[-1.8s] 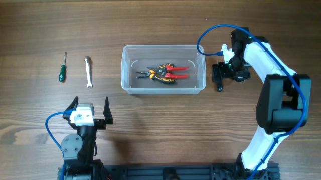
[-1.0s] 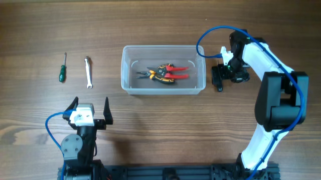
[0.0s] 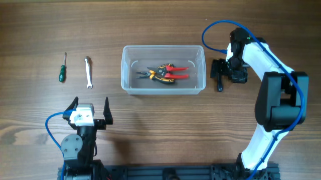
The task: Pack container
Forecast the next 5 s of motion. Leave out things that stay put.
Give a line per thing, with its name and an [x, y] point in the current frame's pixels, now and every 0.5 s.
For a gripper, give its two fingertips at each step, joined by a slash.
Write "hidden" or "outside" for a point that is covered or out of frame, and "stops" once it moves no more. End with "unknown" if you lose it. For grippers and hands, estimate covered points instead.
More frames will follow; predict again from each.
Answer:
black and red screwdriver: [219, 76] [220, 77] [221, 77] [227, 77] [230, 78] [232, 78] [235, 78] [233, 65] [202, 57] [174, 60] [171, 64]
robot's right gripper: [212, 77]/[232, 82] [212, 77]/[233, 82] [220, 82]/[242, 83] [225, 83]/[245, 83] [231, 83]/[239, 82] [232, 82]/[237, 82] [234, 81]/[236, 81] [237, 66]/[240, 66] [200, 50]/[202, 48] [174, 63]/[175, 61] [170, 67]/[172, 64]

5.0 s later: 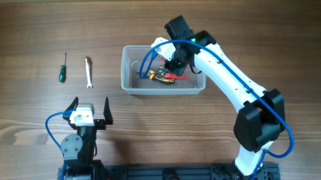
black and red screwdriver: [171, 64] [172, 73] [176, 73] [180, 73] stops
robot's left gripper: [78, 98]/[106, 99] [78, 98]/[106, 99] [78, 98]/[106, 99] [78, 98]/[106, 99] [78, 98]/[106, 99] [78, 98]/[106, 99] [78, 98]/[106, 99] [78, 98]/[106, 99] [80, 97]/[108, 99] [78, 100]/[105, 100] [51, 58]/[81, 55]
robot's right gripper: [170, 67]/[172, 64] [173, 77]/[174, 75] [170, 79]/[176, 69] [157, 47]/[176, 29] [242, 7]/[279, 5] [301, 34]/outside [278, 60]/[302, 74] stops

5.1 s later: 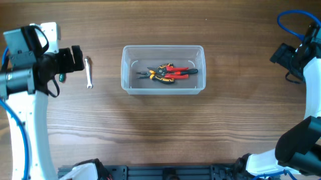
robot's left gripper: [52, 57]/[82, 55] [71, 72]/[95, 69] [65, 66]/[89, 63] [67, 63]/[90, 60] [74, 67]/[97, 66] [69, 69]/[92, 66] [71, 71]/[94, 68] [75, 68]/[97, 66] [78, 70]/[100, 67] stops

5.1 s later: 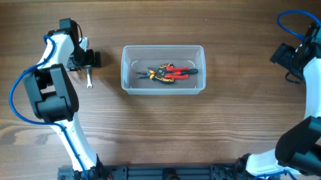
small silver wrench: [89, 72] [89, 72] [89, 72] [88, 72] [99, 46] hidden hidden hidden [154, 72] [154, 76] [154, 80]
robot's left gripper: [79, 69]/[100, 67] [87, 68]/[94, 67] [89, 68]/[91, 68] [90, 68]/[90, 68] [92, 38]/[93, 38] [151, 49]/[151, 49] [160, 59]/[160, 59] [160, 64]/[160, 65] [161, 67]/[161, 67] [160, 67]/[163, 72] [151, 34]/[168, 51]

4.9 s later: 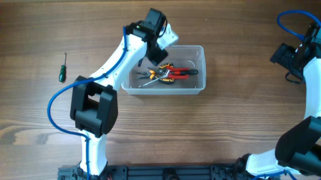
robot's left gripper: [155, 48]/[163, 58] [114, 13]/[142, 28] [28, 44]/[60, 37] [30, 48]/[58, 44] [46, 64]/[70, 62] [49, 67]/[73, 65] [45, 71]/[68, 68] [46, 70]/[69, 66] [51, 70]/[74, 68] [55, 76]/[77, 73] [56, 74]/[76, 72]

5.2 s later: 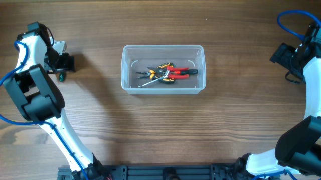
green screwdriver: [63, 69] [63, 69] [63, 69] [64, 68] [77, 51] [94, 26] hidden hidden [159, 75] [154, 75] [149, 75]
robot's left gripper: [57, 73]/[75, 72] [62, 71]/[69, 71] [62, 72]/[67, 72] [64, 73]/[65, 73] [74, 61]/[75, 61] [125, 26]/[126, 27] [155, 47]/[155, 48] [159, 66]/[159, 67] [157, 74]/[160, 77] [158, 69]/[162, 73] [134, 28]/[154, 46]

